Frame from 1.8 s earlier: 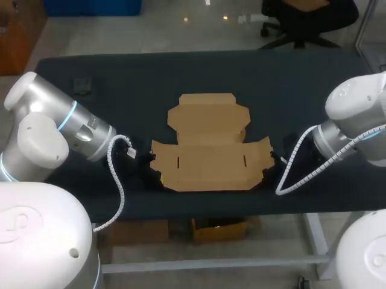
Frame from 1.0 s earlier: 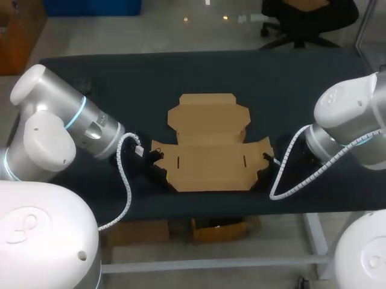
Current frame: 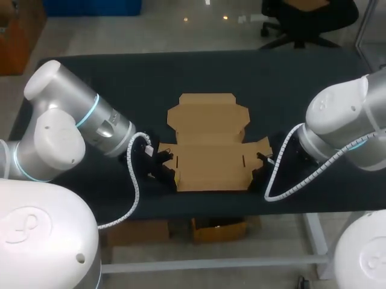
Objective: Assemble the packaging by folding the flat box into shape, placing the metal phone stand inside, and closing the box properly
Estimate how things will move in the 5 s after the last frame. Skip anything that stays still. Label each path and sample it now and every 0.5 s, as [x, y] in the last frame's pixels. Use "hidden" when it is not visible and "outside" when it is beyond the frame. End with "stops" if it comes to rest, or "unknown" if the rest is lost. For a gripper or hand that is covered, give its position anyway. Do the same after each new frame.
robot's left gripper: [173, 181] [175, 182] [178, 184] [180, 185] [182, 186] [181, 187] [173, 182] [156, 164] [146, 148] [142, 135] [137, 132]
robot's right gripper: [254, 184] [253, 183] [248, 183] [245, 185] [244, 188] [244, 187] [254, 181] [272, 163] [288, 143] [297, 131] [300, 128]

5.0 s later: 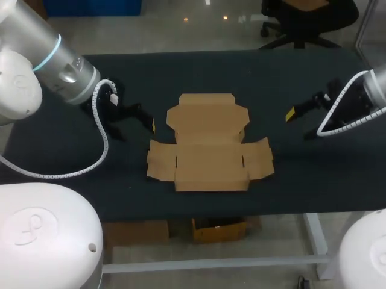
robot's left gripper: [137, 132] [139, 125] [139, 115] [142, 105] [140, 100] [140, 99] [141, 94] [143, 92] stops
robot's right gripper: [300, 128] [293, 122] [280, 114] [270, 119] [269, 117] [267, 116] [257, 116] [251, 117] [245, 119] [241, 117] [244, 112]

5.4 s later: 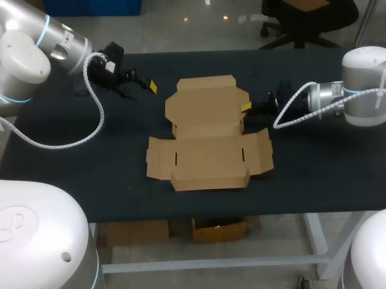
brown cardboard box: [209, 138] [207, 131] [205, 126] [204, 122] [202, 119] [201, 116] [200, 114] [201, 113] [201, 113] [201, 110] [200, 106]
robot's left gripper: [143, 91] [144, 88] [151, 87] [161, 86] [169, 86] [177, 83] [183, 83] [184, 82] [184, 82] [184, 82] [183, 79]
robot's right gripper: [246, 110] [244, 106] [244, 100] [244, 97] [243, 94] [241, 92] [241, 91] [241, 90] [241, 90] [242, 90] [249, 88]

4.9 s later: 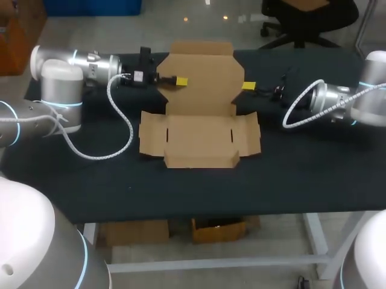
brown cardboard box: [200, 108] [201, 98] [202, 92] [203, 86] [204, 84] [206, 83] stops
robot's left gripper: [183, 81] [183, 70] [184, 58] [184, 57] [184, 57] [184, 57] [189, 53] stops
robot's right gripper: [247, 89] [259, 86] [266, 91] [270, 95] [268, 96] [270, 107] [269, 117] [254, 127] [241, 135] [239, 138] [231, 143]

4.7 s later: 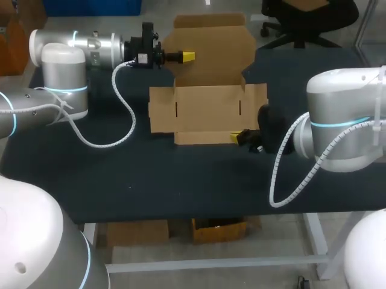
robot's left gripper: [190, 54] [189, 55] [191, 60] [191, 63] stops
robot's right gripper: [237, 136] [230, 147] [225, 151] [220, 151] [218, 148] [217, 146] [215, 142] [212, 141] stops

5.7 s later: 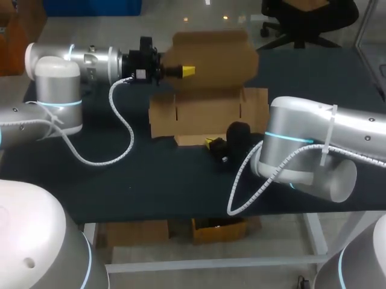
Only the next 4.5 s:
brown cardboard box: [209, 90] [210, 92] [210, 95] [211, 98] [212, 100] stops
robot's left gripper: [190, 69] [191, 72] [190, 79] [190, 84] [191, 88] stops

